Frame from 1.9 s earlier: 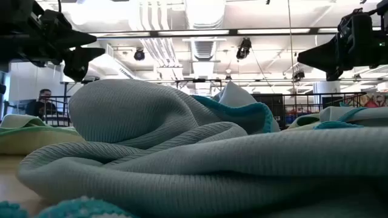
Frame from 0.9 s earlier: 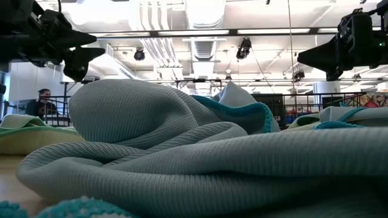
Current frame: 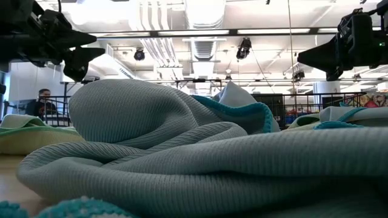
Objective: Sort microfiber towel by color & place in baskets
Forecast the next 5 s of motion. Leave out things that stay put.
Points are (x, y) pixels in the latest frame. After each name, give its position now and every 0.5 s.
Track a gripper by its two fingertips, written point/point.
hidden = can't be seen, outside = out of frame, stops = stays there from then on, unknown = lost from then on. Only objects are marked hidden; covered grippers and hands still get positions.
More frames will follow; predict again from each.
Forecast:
robot's left gripper: (104, 52)/(98, 42) (104, 52)/(98, 42) (104, 52)/(98, 42) (104, 52)/(98, 42) (104, 52)/(98, 42) (104, 52)/(98, 42) (105, 49)/(98, 38) (104, 29)/(97, 14) (106, 19)/(99, 5) (114, 23)/(108, 9) (120, 38)/(117, 24)
robot's right gripper: (300, 60)/(299, 63) (300, 60)/(299, 63) (300, 60)/(299, 63) (300, 60)/(299, 63) (300, 59)/(299, 64) (300, 59)/(299, 64) (300, 59)/(299, 63) (299, 53)/(299, 58) (301, 40)/(299, 46) (302, 35)/(300, 41) (303, 34)/(301, 40)

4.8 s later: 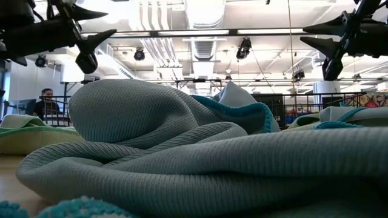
robot's left gripper: (118, 32)/(114, 18) (122, 42)/(119, 29) (124, 55)/(124, 43) (127, 71)/(129, 60) (128, 74)/(130, 62) (128, 74)/(130, 63) (128, 74)/(130, 63) (128, 74)/(130, 63) (128, 74)/(130, 63) (128, 73)/(130, 61) (128, 65)/(129, 53)

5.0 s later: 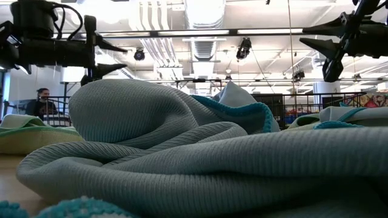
robot's left gripper: (128, 65)/(129, 53) (137, 16)/(133, 2) outside outside outside (109, 16)/(103, 3) (97, 40)/(89, 28) (139, 58)/(133, 49) (195, 65)/(194, 57) (214, 101)/(214, 92) (225, 109)/(226, 101)
robot's right gripper: (302, 36)/(300, 42) (302, 35)/(300, 41) (302, 35)/(300, 41) (300, 37)/(299, 44) (296, 15)/(295, 21) (300, 22)/(300, 26) (305, 32)/(305, 35) (305, 38)/(306, 41) (325, 40)/(325, 42) (328, 36)/(326, 38) (327, 36)/(326, 38)

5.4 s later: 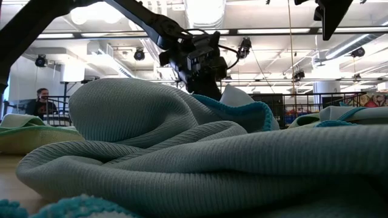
light blue towel: (233, 109) (232, 109) (230, 108) (217, 92) (177, 89) (137, 86) (100, 88) (84, 104) (92, 101) hidden hidden
robot's left gripper: (222, 112)/(223, 106) (219, 111)/(219, 110) (220, 106)/(220, 106) (208, 65)/(208, 65) (175, 37)/(175, 37) (134, 39)/(134, 39) (97, 58)/(97, 58) (85, 77)/(85, 77) (95, 68)/(98, 68) (102, 58)/(107, 56) (134, 56)/(137, 50)
robot's right gripper: (327, 36)/(326, 38) (327, 36)/(326, 38) (327, 36)/(326, 38) (327, 36)/(326, 38) (326, 36)/(325, 38) (321, 35)/(320, 38) (315, 34)/(314, 37) (310, 33)/(309, 36) stops

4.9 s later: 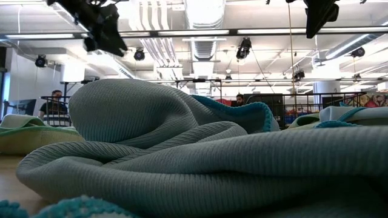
robot's left gripper: (125, 56)/(128, 51) (156, 79)/(159, 74) (177, 87)/(178, 85) (179, 101)/(176, 100) (193, 104)/(191, 103) (184, 122)/(183, 121) (187, 124)/(189, 123) (194, 123)/(196, 123) (196, 123)/(196, 123) (208, 88)/(208, 88) (234, 39)/(234, 39)

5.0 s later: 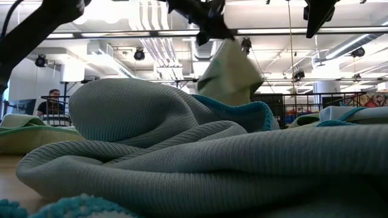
light green towel: (229, 81) (253, 61) (259, 41) (267, 47) (275, 54) (257, 73) (267, 79) (276, 85) (282, 115) (284, 121) (284, 121)
robot's left gripper: (234, 39)/(234, 39) (246, 15)/(246, 15) outside outside (263, 13)/(263, 13) (261, 24)/(261, 24) (277, 31)/(277, 31) (279, 30)/(279, 27) (279, 29)/(279, 22) (255, 56)/(255, 50) (201, 86)/(201, 84)
robot's right gripper: (310, 33)/(309, 36) (310, 33)/(309, 36) (307, 32)/(306, 35) (302, 31)/(301, 34) stops

